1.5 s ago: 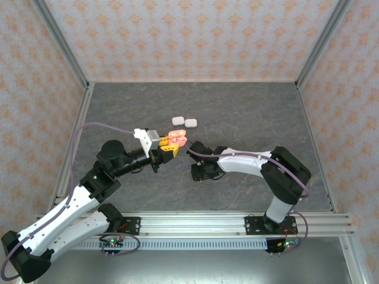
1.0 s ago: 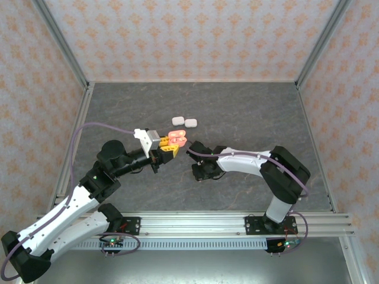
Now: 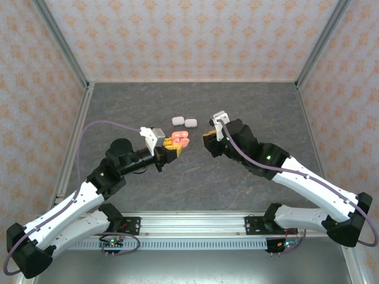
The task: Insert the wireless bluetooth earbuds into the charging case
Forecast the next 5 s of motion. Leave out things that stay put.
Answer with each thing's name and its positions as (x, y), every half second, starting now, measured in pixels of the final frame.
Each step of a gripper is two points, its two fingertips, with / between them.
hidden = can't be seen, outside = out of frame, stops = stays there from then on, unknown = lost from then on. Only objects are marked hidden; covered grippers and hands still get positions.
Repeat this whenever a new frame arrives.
robot's right gripper: (205, 136)/(209, 134) (197, 132)/(200, 129) (189, 133)/(192, 130) (187, 134)/(190, 131) (186, 136)/(190, 132) (186, 136)/(190, 132) (185, 137)/(190, 133) (187, 135)/(197, 127) (189, 136)/(201, 126) (181, 140)/(188, 132) (181, 140)/(186, 132)

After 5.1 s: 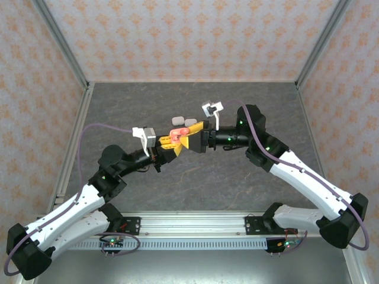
pink charging case: (179, 135) (180, 138) (180, 139) (185, 136) (192, 132) (193, 134) (194, 137) stops
robot's left gripper: (180, 140)/(181, 143) (180, 140)/(182, 143) (180, 140)/(182, 143) (182, 140)/(184, 142) (192, 131)/(194, 132) (193, 135)/(195, 135) (193, 138)/(196, 138) (190, 138)/(197, 138) (187, 127)/(195, 127) (147, 121)/(164, 121) (117, 133)/(139, 132)
robot's right gripper: (181, 140)/(186, 132) (183, 140)/(187, 131) (184, 141)/(188, 131) (196, 130)/(209, 120) (225, 123)/(247, 124) (230, 127)/(252, 129) (229, 128)/(252, 130) (229, 129)/(252, 130) (232, 128)/(255, 129) (249, 129)/(273, 132) (257, 145)/(279, 148)

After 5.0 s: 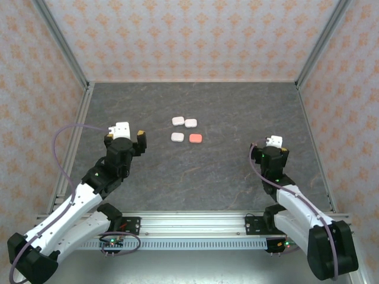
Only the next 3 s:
robot's left gripper: (117, 133)/(139, 132) (114, 138)/(138, 137) (112, 139)/(135, 139) (122, 142)/(143, 145) (114, 135)/(135, 134) (115, 130)/(135, 129) (115, 131)/(135, 130)
robot's right gripper: (257, 145)/(279, 148) (252, 139)/(273, 141) (254, 135)/(274, 138) (256, 128)/(276, 132) stops

